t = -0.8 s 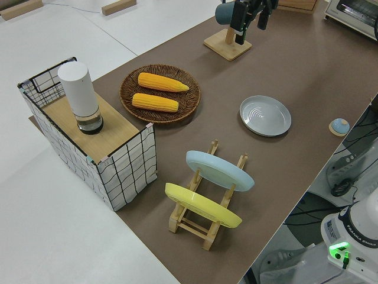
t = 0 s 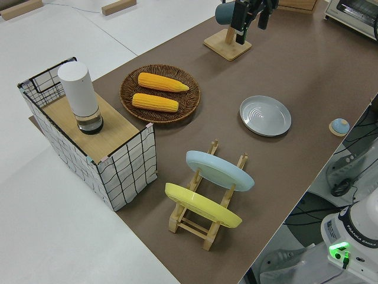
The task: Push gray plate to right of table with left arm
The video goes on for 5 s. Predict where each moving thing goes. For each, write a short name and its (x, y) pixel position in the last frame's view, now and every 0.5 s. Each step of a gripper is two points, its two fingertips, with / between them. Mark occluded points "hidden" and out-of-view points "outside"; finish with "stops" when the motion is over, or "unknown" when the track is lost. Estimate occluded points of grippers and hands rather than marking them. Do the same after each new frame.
gray plate: (265, 116) (265, 116) (265, 116) (265, 116) (265, 116) (265, 116) (265, 116) (268, 114) (273, 110) (279, 106) (294, 92)
black robot gripper: (240, 44)/(262, 28) (242, 51)/(262, 35) (242, 75)/(260, 58) (242, 105)/(259, 88) (243, 126)/(259, 110) (247, 131)/(259, 118) (250, 136)/(259, 126) (254, 136)/(260, 129) (259, 131)/(263, 126) (265, 125)/(267, 122) (282, 109)/(284, 106)

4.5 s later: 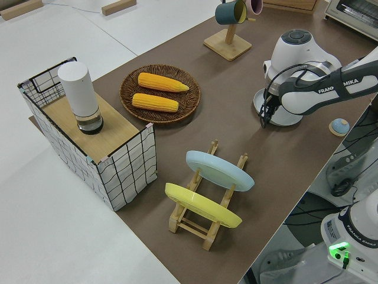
gray plate: (278, 106) (293, 93) (308, 79) (321, 67) (322, 63) (323, 60) stops
black robot gripper: (263, 126)/(266, 123) (281, 110)/(283, 107) (298, 94)/(300, 92) (314, 79)/(315, 77) (315, 76)/(317, 73) (316, 73)/(318, 70) (311, 76)/(321, 65) (305, 74)/(317, 60) (299, 69)/(310, 56) (284, 69)/(297, 55) (256, 75)/(274, 60)

